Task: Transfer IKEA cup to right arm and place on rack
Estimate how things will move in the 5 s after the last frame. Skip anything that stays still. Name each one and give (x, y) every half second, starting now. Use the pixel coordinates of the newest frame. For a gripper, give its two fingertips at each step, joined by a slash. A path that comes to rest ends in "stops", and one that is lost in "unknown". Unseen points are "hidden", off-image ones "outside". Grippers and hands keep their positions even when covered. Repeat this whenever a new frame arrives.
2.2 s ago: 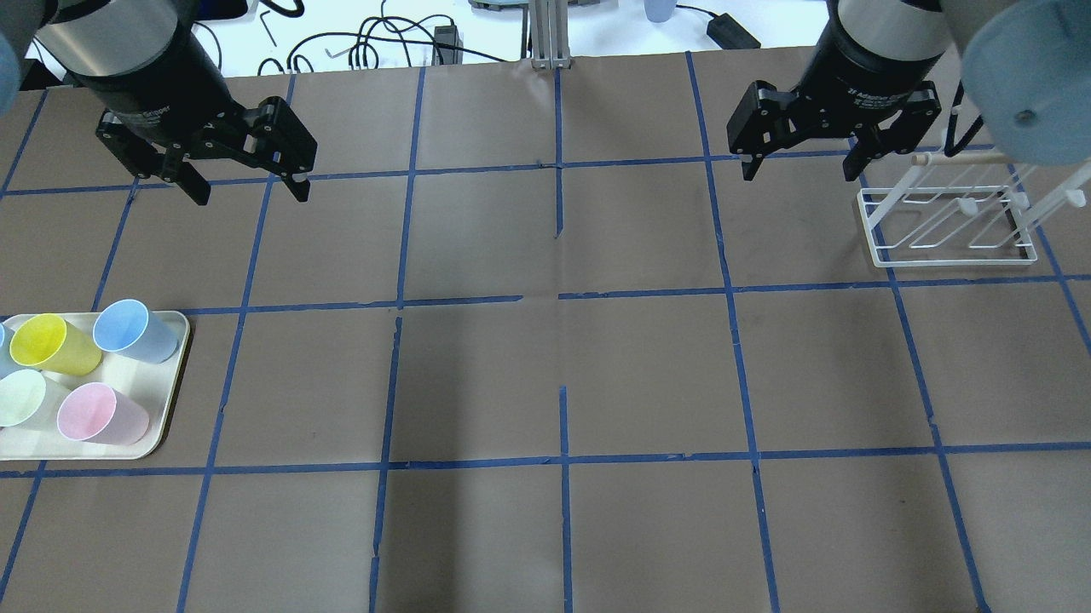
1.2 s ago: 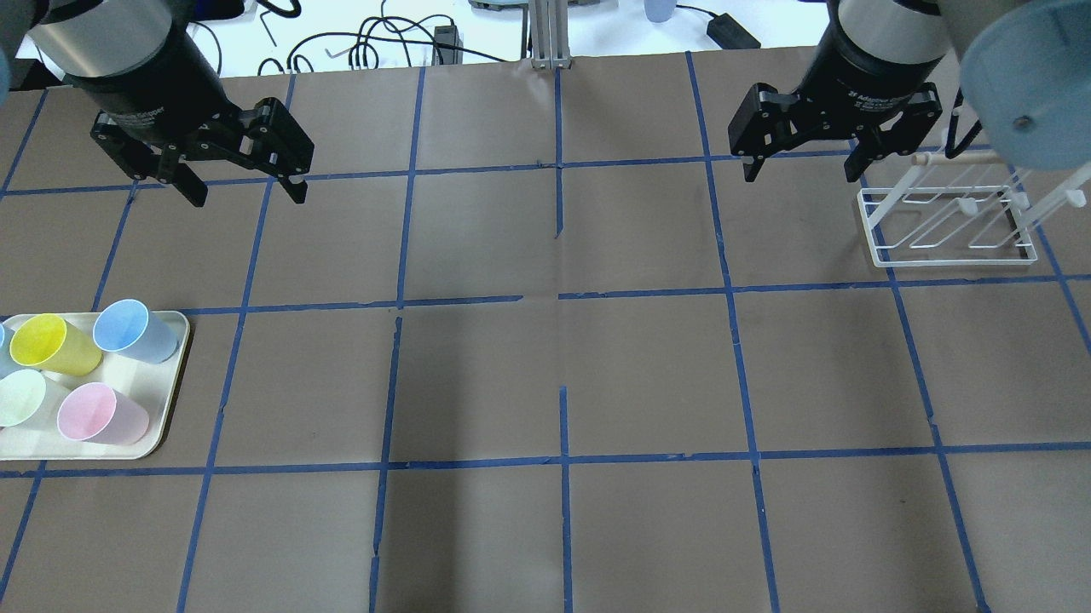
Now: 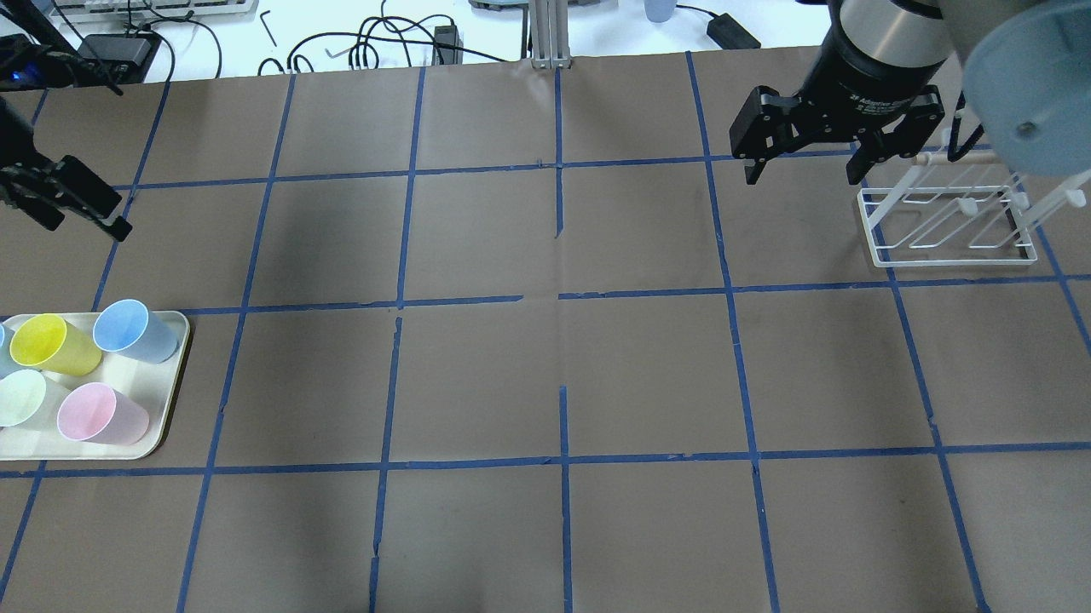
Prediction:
light blue cup: (135, 332) (135, 332) (135, 332) (135, 332) (135, 332) (135, 332) (134, 331) (130, 324) (147, 304) (246, 244) (346, 185)
robot's left gripper: (58, 226)/(122, 236) (47, 258)/(90, 280) (56, 279)/(93, 304) (73, 291)/(109, 313) (84, 303)/(122, 324) (91, 309)/(126, 329) (105, 316)/(124, 327) (108, 318)/(109, 319) (102, 282)/(103, 282) (179, 243)/(180, 243) (313, 193)/(314, 192)
robot's right gripper: (754, 175)/(846, 176) (755, 175)/(847, 176) (755, 175)/(847, 177) (754, 175)/(847, 177) (755, 175)/(847, 176) (755, 175)/(847, 176) (755, 175)/(848, 176) (756, 175)/(848, 176) (756, 175)/(848, 176) (766, 169)/(858, 172) (819, 157)/(910, 167)

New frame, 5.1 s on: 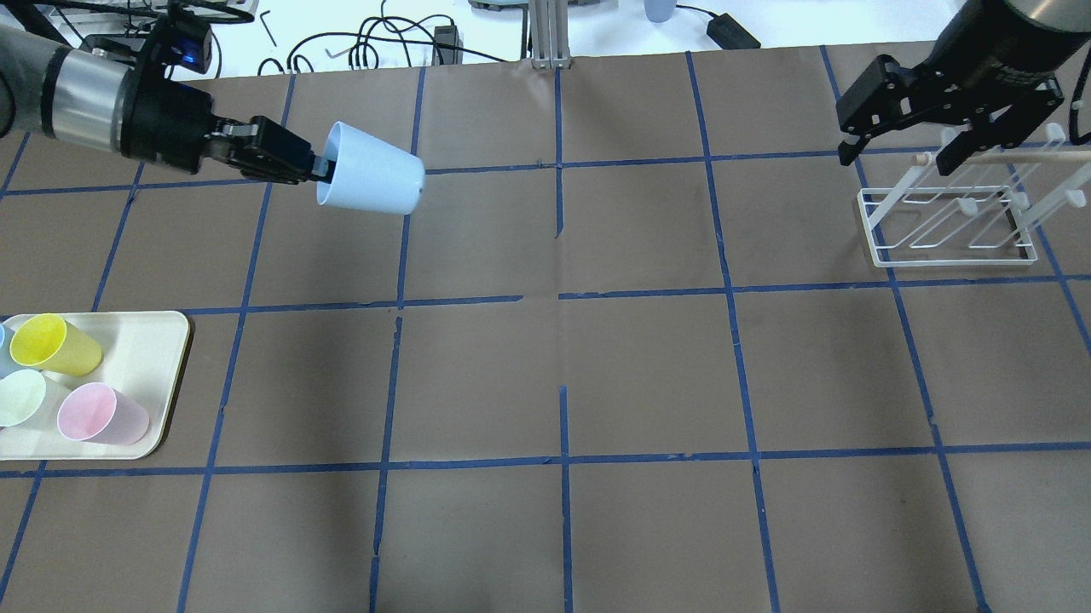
light blue cup: (370, 170) (495, 142) (620, 114) (720, 99) (738, 128) (756, 157) (762, 167) stops
robot's left gripper: (351, 182)/(351, 181) (477, 140)/(477, 139) (608, 116)/(607, 114) (710, 130)/(710, 128) (722, 172)/(722, 171) (733, 187)/(734, 185) stops
robot's right gripper: (842, 157)/(931, 167) (903, 169)/(978, 195) (883, 173)/(932, 231) (844, 134)/(868, 228) (841, 84)/(850, 194) (832, 75)/(835, 193) (806, 86)/(814, 205) (797, 94)/(806, 215) (794, 100)/(804, 221) (792, 105)/(801, 223) (784, 117)/(792, 212)

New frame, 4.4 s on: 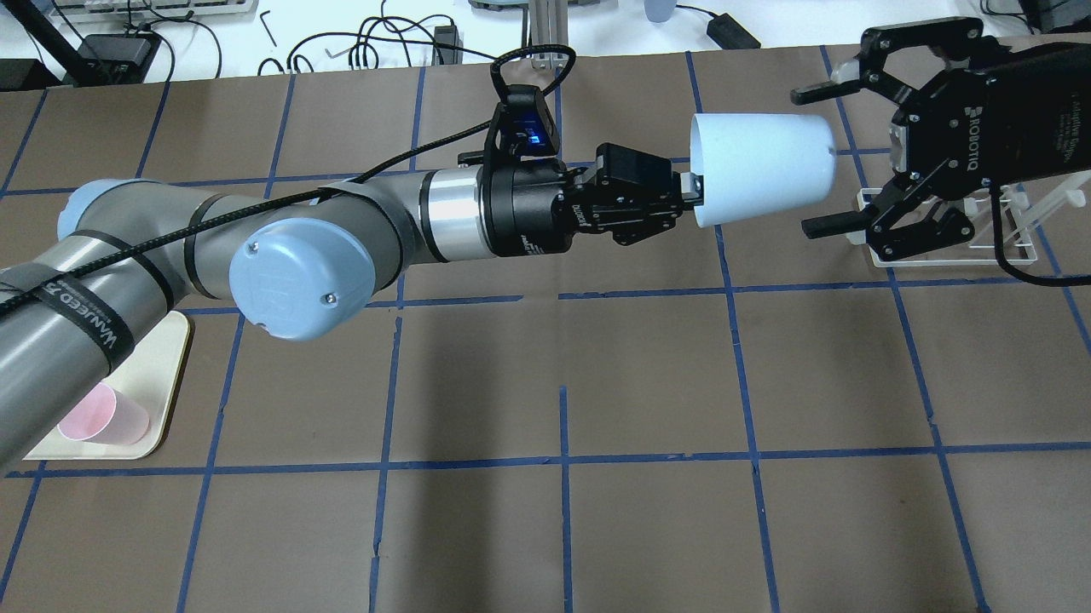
light blue cup: (762, 165) (763, 168) (763, 169) (764, 165) (793, 166) (839, 179) (911, 213) (943, 206) (975, 198) (986, 197) (968, 205)
robot's left gripper: (737, 189)/(737, 188) (738, 189)/(738, 187) (737, 188)/(738, 179) (727, 199)/(731, 170) (681, 202)/(687, 172) (595, 225)/(605, 197) (499, 280)/(523, 272) (378, 270)/(425, 282) (279, 210)/(348, 223) (248, 190)/(334, 199) (230, 184)/(317, 185)
robot's right gripper: (792, 104)/(802, 224) (786, 114)/(794, 215) (783, 119)/(790, 205) (785, 115)/(792, 200) (803, 103)/(808, 187) (845, 139)/(865, 204) (921, 174)/(964, 202) (995, 162)/(1051, 170) (995, 165)/(1052, 169) (974, 175)/(1027, 178) (956, 183)/(1007, 186)

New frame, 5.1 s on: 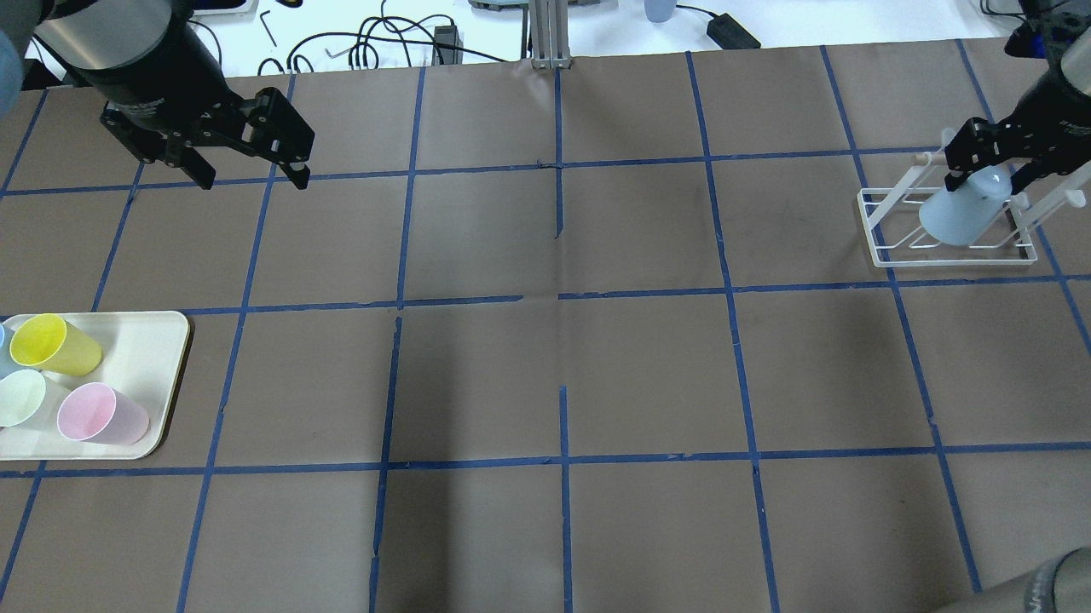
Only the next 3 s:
light blue cup: (965, 206) (951, 221) stops
robot's left gripper: (216, 183)/(303, 183) (208, 184)/(294, 184) (209, 182)/(294, 182) (205, 181)/(291, 181) (228, 191)/(316, 188) (246, 188)/(334, 187) (240, 187)/(328, 187)
robot's right gripper: (952, 183)/(1007, 186) (958, 164)/(1032, 168) (1010, 141)/outside (1014, 158)/outside (876, 151)/(975, 156) (764, 163)/(861, 172) (750, 157)/(845, 165)

